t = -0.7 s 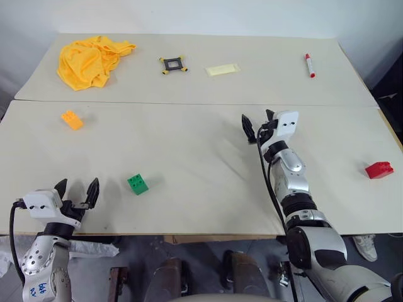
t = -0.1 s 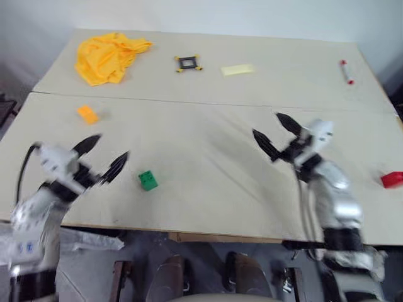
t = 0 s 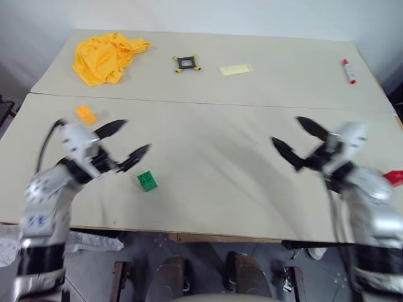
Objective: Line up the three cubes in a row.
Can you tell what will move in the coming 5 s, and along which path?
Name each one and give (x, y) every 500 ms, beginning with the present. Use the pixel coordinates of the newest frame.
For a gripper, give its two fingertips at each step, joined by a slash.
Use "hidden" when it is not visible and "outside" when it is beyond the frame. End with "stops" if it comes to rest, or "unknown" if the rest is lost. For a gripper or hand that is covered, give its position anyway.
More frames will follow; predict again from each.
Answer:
red toy block: (394, 178) (392, 177) (391, 177) (360, 172) (307, 162) (254, 152) (237, 152) (235, 152) (240, 153) (236, 152) (243, 153)
green toy block: (147, 181) (147, 181) (147, 182) (147, 181) (145, 182) (143, 182) (140, 184) (137, 184) (142, 182) (139, 184) (164, 164)
orange toy block: (86, 115) (86, 115) (86, 115) (85, 115) (82, 116) (79, 116) (74, 119) (71, 120) (79, 117) (74, 119) (84, 115)
red and white marker: (349, 71) (358, 72) (367, 73) (366, 72) (364, 71) (361, 70) (356, 68) (351, 67) (359, 72) (352, 69) (365, 74)
left gripper: (127, 120)/(150, 145) (158, 131)/(174, 158) (188, 142)/(197, 172) (183, 147)/(192, 176) (164, 149)/(175, 177) (145, 152)/(159, 178) (139, 155)/(154, 179) (81, 169)/(104, 185) (62, 191)/(86, 204) (122, 177)/(135, 196) (163, 154)/(171, 170)
right gripper: (271, 137)/(296, 117) (329, 154)/(344, 140) (386, 170)/(393, 163) (358, 168)/(368, 161) (303, 164)/(310, 152) (248, 161)/(253, 144) (232, 164)/(233, 142) (246, 174)/(244, 144) (248, 192)/(249, 160) (251, 205)/(249, 170) (256, 194)/(262, 158)

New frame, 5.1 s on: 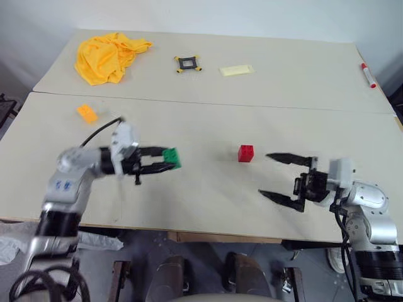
green toy block: (171, 159) (183, 157) (194, 154) (201, 153) (203, 153) (205, 153) (207, 154) (206, 154) stops
orange toy block: (87, 113) (84, 114) (82, 115) (77, 117) (80, 116) (82, 115) (84, 114) (84, 112) (94, 112) (140, 140) (167, 155)
red and white marker: (368, 75) (365, 74) (362, 72) (357, 70) (359, 72) (361, 74) (362, 75) (361, 75) (359, 74) stops
left gripper: (170, 150)/(176, 165) (181, 146)/(185, 163) (192, 143)/(194, 162) (193, 132)/(195, 157) (139, 128)/(150, 139) (85, 125)/(104, 121) (59, 119)/(82, 107) (72, 114)/(89, 104) (86, 115)/(97, 112) (134, 137)/(139, 143) (163, 148)/(165, 160)
right gripper: (258, 190)/(265, 155) (264, 190)/(274, 157) (270, 191)/(283, 159) (270, 189)/(285, 159) (254, 185)/(265, 153) (237, 182)/(245, 148) (227, 179)/(233, 145) (226, 179)/(233, 146) (229, 182)/(237, 150) (247, 190)/(253, 158) (257, 197)/(263, 164)

